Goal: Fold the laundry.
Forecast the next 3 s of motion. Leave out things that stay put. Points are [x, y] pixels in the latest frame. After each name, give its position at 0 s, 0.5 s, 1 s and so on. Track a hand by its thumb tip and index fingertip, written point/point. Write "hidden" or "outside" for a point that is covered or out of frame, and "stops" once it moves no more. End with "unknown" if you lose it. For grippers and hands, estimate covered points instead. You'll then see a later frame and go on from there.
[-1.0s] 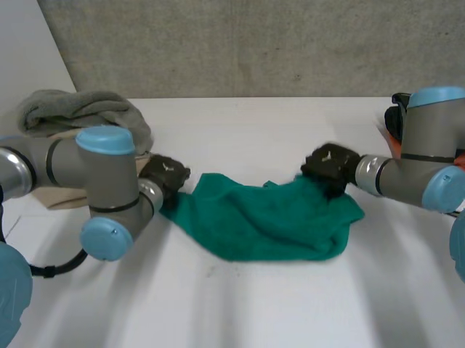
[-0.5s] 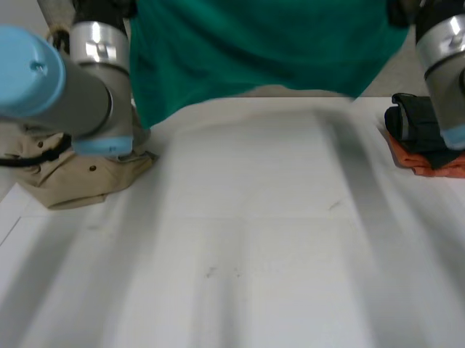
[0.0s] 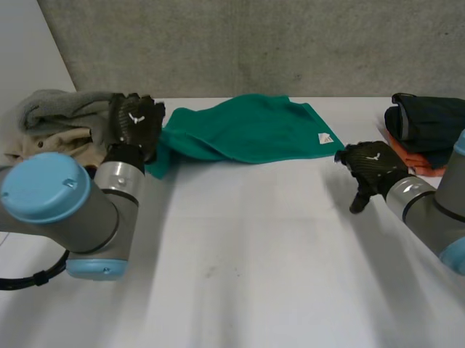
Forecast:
green towel: [246, 133] [200, 130] [205, 128] [257, 153] [265, 177] [273, 201] [280, 220]
left robot hand: [151, 157]/[160, 130] [161, 88]/[171, 64] [103, 40]/[119, 21] [82, 107]/[92, 82] [97, 162]/[109, 139] [113, 217]/[126, 197] [125, 261]/[139, 242]
right robot hand: [355, 210]/[337, 157] [296, 186]/[292, 130] [343, 139]/[346, 124] [446, 102]/[450, 79] [450, 165]/[443, 138] [454, 227]/[435, 198] [457, 278]/[429, 245]

